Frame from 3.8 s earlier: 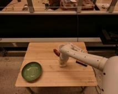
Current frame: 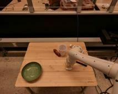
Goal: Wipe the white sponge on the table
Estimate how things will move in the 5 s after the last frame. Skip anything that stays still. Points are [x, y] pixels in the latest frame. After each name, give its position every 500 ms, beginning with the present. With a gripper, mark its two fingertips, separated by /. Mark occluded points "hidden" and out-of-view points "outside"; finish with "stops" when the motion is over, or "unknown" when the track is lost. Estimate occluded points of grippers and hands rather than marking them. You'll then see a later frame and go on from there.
white sponge: [69, 68] [69, 68] [69, 68] [71, 66] [72, 67] [72, 67] [71, 68] [71, 69] [70, 69] [70, 70] [69, 71]
robot's right gripper: [67, 66]/[67, 66] [69, 67]/[65, 67] [68, 66]/[67, 66] [70, 65]/[69, 65] [71, 64]/[70, 64] [70, 70]/[69, 70] [69, 72]/[68, 72] [69, 72]/[68, 72] [69, 72]/[68, 72] [69, 72]/[68, 72] [68, 71]/[67, 71]

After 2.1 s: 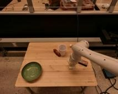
white sponge: [72, 67] [72, 67] [71, 68] [71, 69] [70, 69] [70, 70] [69, 71] [69, 72] [65, 74] [58, 77] [55, 74]
robot's right gripper: [71, 65]/[70, 65] [69, 71]/[68, 71] [69, 72]/[68, 72] [69, 72]/[68, 72] [69, 72]/[68, 72] [68, 71]/[68, 71] [68, 70]/[67, 70] [68, 70]/[66, 70] [63, 72]/[63, 72] [57, 75]/[56, 76] [53, 72]/[52, 73]

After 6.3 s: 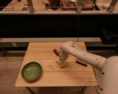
white sponge: [62, 65] [66, 68] [69, 72] [71, 73] stops
robot's right gripper: [60, 63]/[60, 63] [65, 66]/[64, 66] [69, 72]/[69, 72] stops

